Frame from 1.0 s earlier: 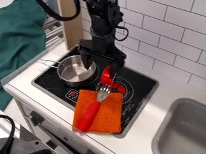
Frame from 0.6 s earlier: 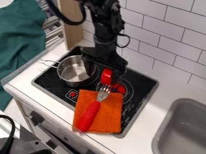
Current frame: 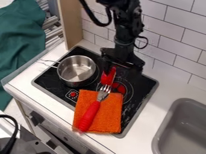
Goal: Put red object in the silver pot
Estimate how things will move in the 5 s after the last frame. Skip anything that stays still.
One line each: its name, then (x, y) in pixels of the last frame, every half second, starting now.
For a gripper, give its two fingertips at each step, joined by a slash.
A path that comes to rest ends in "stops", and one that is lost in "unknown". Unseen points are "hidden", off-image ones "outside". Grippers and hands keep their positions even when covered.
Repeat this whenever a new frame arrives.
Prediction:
red toy sushi: (108, 76) (108, 76) (108, 76) (110, 76) (112, 74) (112, 66) (93, 49) (78, 51) (76, 59) (74, 66) (74, 68)
black robot gripper: (107, 74)/(131, 83) (105, 69)/(127, 77) (101, 69)/(124, 77) (101, 73)/(122, 81) (105, 73)/(120, 79) (104, 65)/(120, 70) (87, 49)/(102, 54) (72, 52)/(86, 56) (69, 59)/(84, 63) (67, 65)/(82, 69) (65, 70)/(83, 73)

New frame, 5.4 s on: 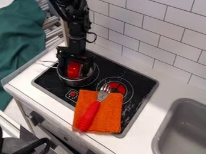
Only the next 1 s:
black robot gripper: (63, 73)/(84, 76) (60, 60)/(83, 64) (65, 58)/(88, 63)

